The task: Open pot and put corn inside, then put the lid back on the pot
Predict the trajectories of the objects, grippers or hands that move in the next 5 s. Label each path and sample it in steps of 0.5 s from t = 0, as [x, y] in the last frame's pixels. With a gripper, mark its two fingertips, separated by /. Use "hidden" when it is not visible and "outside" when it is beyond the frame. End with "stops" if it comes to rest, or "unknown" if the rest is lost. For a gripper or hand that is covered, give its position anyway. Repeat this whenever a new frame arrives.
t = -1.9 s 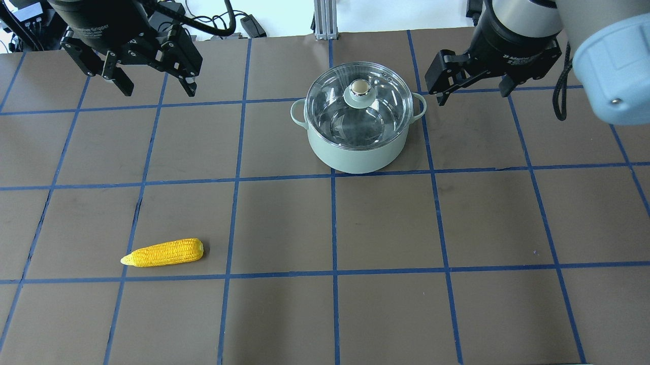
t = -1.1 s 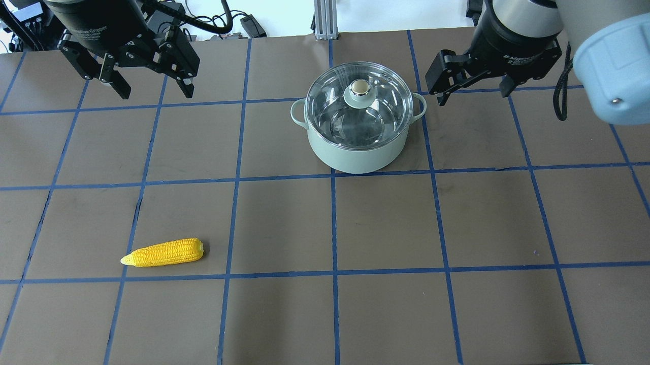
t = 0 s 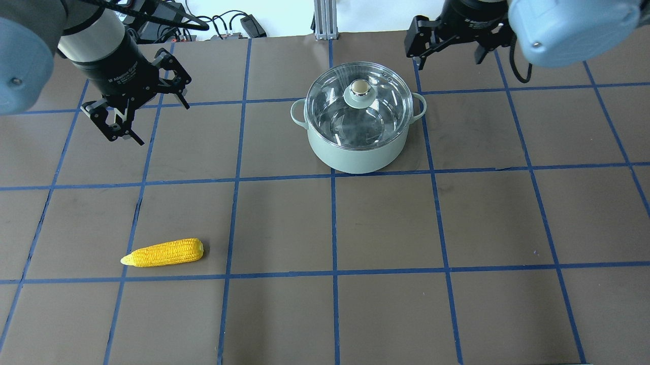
yellow corn cob: [165, 252] [165, 252] [165, 252] [165, 252] [165, 252] [165, 252] [165, 252] [165, 252] [165, 252] [161, 257] [152, 263]
glass pot lid: [359, 104] [359, 104] [359, 104] [360, 101] [363, 96] [366, 90] [390, 92] [425, 98] [461, 104] stops
robot's left gripper: [143, 141]/[184, 109] [147, 168]/[178, 130] [140, 198]/[162, 158] [139, 222]/[154, 182] [150, 240]/[159, 202] [158, 254]/[161, 217] [162, 267]/[168, 231] [164, 264]/[171, 229] [168, 271]/[175, 237] [168, 272]/[174, 244] [156, 275]/[161, 258]
robot's right gripper: [404, 64]/[455, 60] [349, 80]/[390, 80] [343, 93]/[382, 93] [347, 95]/[374, 95] [347, 95]/[368, 95] [352, 78]/[374, 78] [380, 77]/[406, 76] [423, 76]/[451, 73] [447, 86]/[478, 84] stops

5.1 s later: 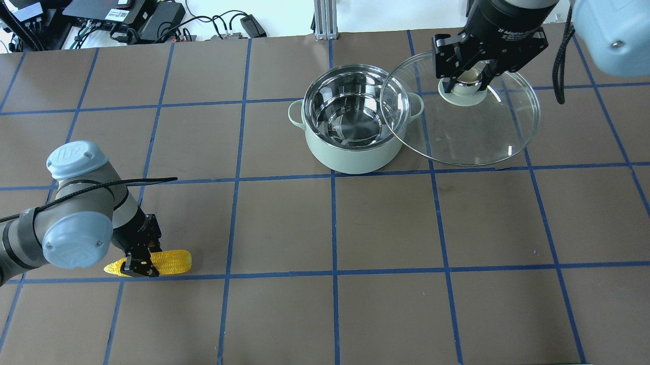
yellow corn cob: [150, 264] [135, 218] [173, 155] [211, 96] [257, 89] [302, 82] [333, 79] [351, 86] [358, 87] [363, 85] [362, 93]
glass pot lid: [459, 107] [459, 107] [459, 107] [459, 107] [460, 107] [461, 107] [461, 106] [466, 105] [478, 102] [483, 100] [484, 100]
robot's left gripper: [150, 272]/[155, 256] [141, 223]/[148, 207] [174, 166]/[179, 152] [220, 100]/[222, 86] [276, 79]/[277, 65] [319, 82]/[318, 69] [342, 89]/[341, 76] [355, 93]/[354, 80] [360, 97]/[358, 84] [368, 93]/[367, 81] [367, 94]/[366, 82]
robot's right gripper: [448, 90]/[478, 88] [448, 90]/[479, 88] [448, 90]/[479, 88] [448, 90]/[479, 88] [449, 90]/[480, 87] [449, 90]/[480, 87] [450, 90]/[480, 87] [452, 89]/[482, 86] [467, 86]/[497, 83] [472, 86]/[502, 82] [472, 86]/[502, 81]

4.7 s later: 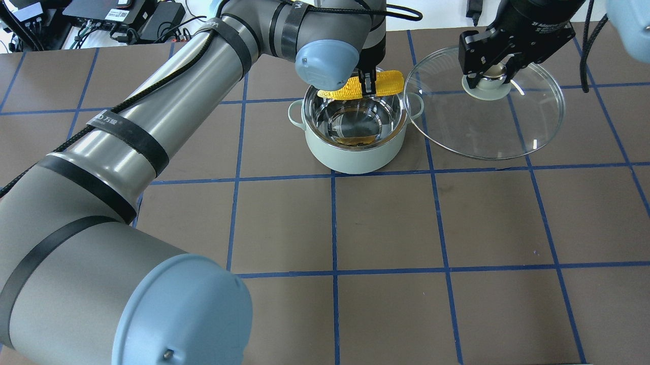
yellow corn cob: [364, 85] [361, 100] [358, 111] stops
glass pot lid: [484, 100] [484, 100] [477, 98] [451, 92] [426, 86] [395, 87] [360, 99] [355, 104] stops
robot's left gripper: [368, 94]/[367, 81] [366, 96]/[365, 83] [358, 105]/[356, 75] [352, 99]/[352, 63] [330, 95]/[336, 57] [246, 108]/[262, 71] [164, 108]/[199, 70] [129, 100]/[173, 65] [110, 99]/[160, 69] [103, 87]/[162, 77] [123, 89]/[177, 89]
robot's right gripper: [472, 86]/[502, 82] [472, 86]/[502, 81] [473, 86]/[503, 81] [475, 84]/[505, 79] [453, 68]/[481, 64] [374, 75]/[398, 74] [351, 86]/[373, 88] [346, 92]/[368, 94] stops

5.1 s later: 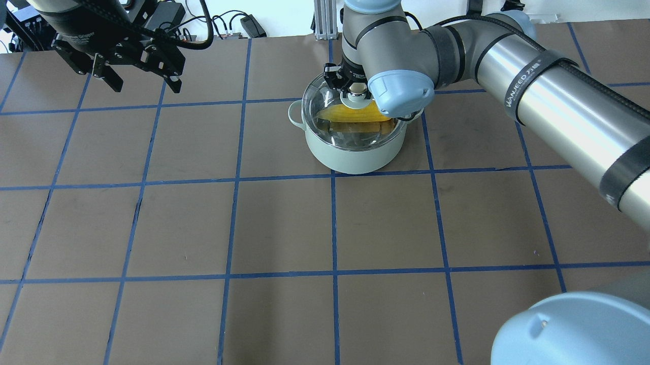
robot's left gripper: [127, 91]/[181, 91] [135, 100]/[187, 101] [117, 105]/[173, 102] [119, 109]/[175, 103] stops
robot's right gripper: [347, 95]/[369, 97] [347, 94]/[368, 96] [347, 95]/[368, 96] [338, 91]/[378, 93] [352, 76]/[398, 78] [417, 87]/[475, 90] [442, 99]/[504, 102] stops

